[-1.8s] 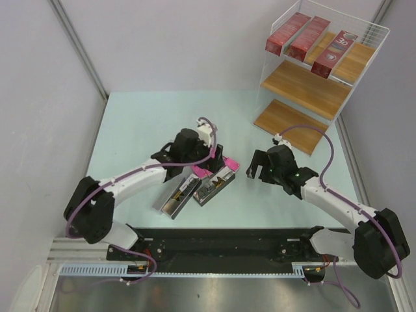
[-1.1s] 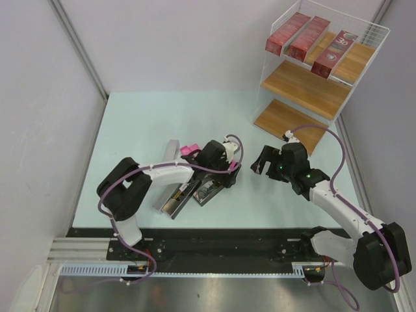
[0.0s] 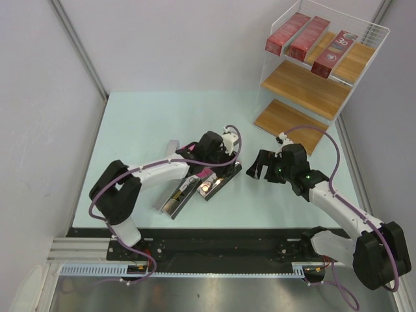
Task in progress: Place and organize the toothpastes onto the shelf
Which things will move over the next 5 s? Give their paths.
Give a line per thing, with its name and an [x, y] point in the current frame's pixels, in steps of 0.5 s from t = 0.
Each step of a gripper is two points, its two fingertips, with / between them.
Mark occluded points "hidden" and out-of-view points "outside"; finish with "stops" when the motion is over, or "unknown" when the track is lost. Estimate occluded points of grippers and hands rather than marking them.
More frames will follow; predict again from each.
silver and black R&O toothpaste box: [220, 181] [222, 181] [224, 181] [225, 181] [231, 174] [240, 165] [249, 155] [250, 147] [251, 146] [251, 145] [251, 130]
robot's left gripper: [227, 166]/[235, 172] [233, 158]/[239, 165] [237, 163]/[243, 171] [238, 167]/[244, 175] [235, 153]/[248, 168] [216, 133]/[231, 141] [220, 143]/[224, 147] [224, 146]/[225, 150] [232, 157]/[231, 154] [232, 155]/[231, 153] [230, 141]/[230, 141]
robot's right gripper: [248, 172]/[265, 175] [244, 165]/[255, 167] [241, 163]/[251, 167] [241, 165]/[245, 167] [248, 160]/[252, 162] [260, 154]/[264, 155] [270, 147]/[273, 146] [273, 139]/[276, 138] [273, 138]/[276, 138] [273, 138]/[278, 138] [295, 135]/[310, 144]

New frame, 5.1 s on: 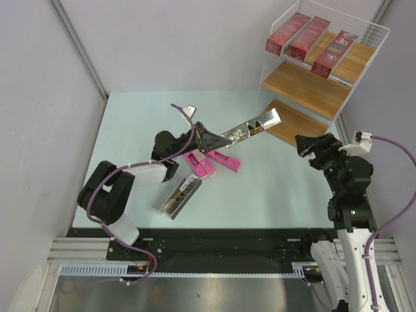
silver and black R&O toothpaste box: [251, 128] [259, 104] [268, 96] [280, 86] [281, 77] [279, 74] [277, 75] stops
robot's left gripper: [230, 140]/[230, 140] [237, 120]/[239, 120] [249, 110]/[252, 108] [266, 101]/[269, 98] [271, 88]/[274, 84] [267, 89]/[271, 84] [264, 89]/[269, 84] [261, 91]/[272, 79] [257, 96]/[268, 86] [244, 104]/[258, 101] [205, 144]/[224, 146]
robot's right gripper: [298, 136]/[314, 146] [310, 142]/[328, 156] [302, 140]/[320, 153] [303, 138]/[321, 150] [303, 139]/[321, 151] [303, 141]/[322, 153] [304, 142]/[322, 154] [304, 143]/[322, 154] [303, 143]/[322, 155] [297, 143]/[316, 154] [272, 149]/[290, 157]

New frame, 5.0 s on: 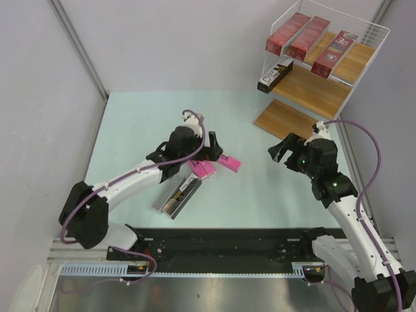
silver and black R&O toothpaste box: [181, 196] [181, 196] [182, 197] [183, 198] [187, 196] [199, 188] [209, 183] [214, 183] [216, 183] [220, 180] [234, 170]
robot's left gripper: [202, 148]/[222, 150] [173, 177]/[194, 177] [174, 183]/[194, 183] [183, 185]/[202, 187] [187, 189]/[198, 191] [191, 182]/[202, 184] [215, 168]/[226, 172] [219, 169]/[230, 174] [222, 169]/[232, 173] [219, 167]/[234, 174] [213, 160]/[234, 169]
robot's right gripper: [270, 149]/[289, 157] [261, 157]/[279, 163] [261, 156]/[279, 162] [261, 156]/[280, 161] [261, 156]/[280, 162] [256, 157]/[274, 161] [234, 161]/[248, 162] [227, 161]/[239, 163] [226, 162]/[231, 163] [227, 162]/[232, 163] [234, 158]/[239, 159]

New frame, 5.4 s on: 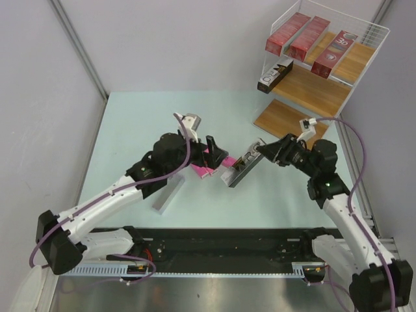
silver and black R&O toothpaste box: [244, 163] [268, 150] [278, 140] [276, 138] [274, 137] [273, 139] [272, 139] [265, 132] [262, 131] [262, 130] [275, 112]
robot's left gripper: [208, 147]/[228, 153] [225, 146]/[232, 155] [243, 154]/[238, 160] [248, 151]/[243, 155] [250, 150]/[244, 155] [252, 149]/[248, 152] [252, 150]/[249, 152] [246, 144]/[244, 146] [238, 147]/[240, 146] [246, 147]/[249, 145] [268, 123]/[271, 121]
robot's right gripper: [257, 148]/[262, 149] [287, 142]/[294, 140] [300, 133]/[306, 129] [299, 134]/[305, 129] [296, 132]/[301, 128] [295, 133]/[300, 129] [296, 133]/[302, 130] [291, 137]/[308, 135] [292, 145]/[311, 146] [295, 145]/[315, 147] [298, 145]/[318, 147]

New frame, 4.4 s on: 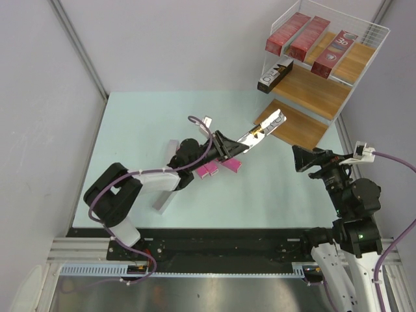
silver and black R&O toothpaste box: [261, 132] [274, 114] [287, 96] [293, 83] [288, 80] stops
robot's left gripper: [245, 148]/[248, 146] [266, 125]/[269, 123] [282, 105]/[286, 101] [280, 100]/[284, 95] [279, 95]/[282, 90] [278, 96]/[286, 85] [274, 102]/[283, 92] [263, 106]/[271, 97] [229, 116]/[245, 113] [185, 155]/[206, 155] [170, 159]/[192, 158]
robot's right gripper: [295, 145]/[314, 147] [298, 145]/[318, 147] [301, 145]/[321, 148] [307, 147]/[328, 151] [306, 148]/[327, 152] [306, 148]/[327, 152] [305, 148]/[326, 152] [300, 146]/[321, 151] [289, 145]/[308, 148] [276, 149]/[295, 151] [272, 150]/[290, 153]

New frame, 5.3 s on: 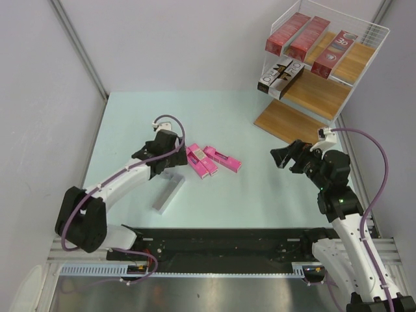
pale silver toothpaste box: [170, 159] [174, 154] [178, 148] [182, 143] [233, 145] [256, 150] [260, 153] [261, 154] [272, 148] [296, 141] [297, 137]
robot's left gripper: [161, 161]/[183, 158] [163, 170]/[177, 168] [167, 168]/[175, 167] [177, 155]/[185, 154] [228, 153]/[232, 155] [253, 163]/[253, 167] [256, 166]/[255, 170] [253, 159]/[257, 170] [239, 135]/[249, 150] [245, 134]/[247, 153] [257, 138]/[254, 155]
robot's right gripper: [272, 150]/[290, 153] [272, 152]/[290, 154] [272, 152]/[290, 154] [270, 152]/[287, 154] [261, 151]/[276, 151] [252, 156]/[262, 150] [255, 155]/[258, 152] [255, 157]/[258, 154] [265, 151]/[268, 148] [292, 140]/[295, 137] [292, 136]/[295, 133]

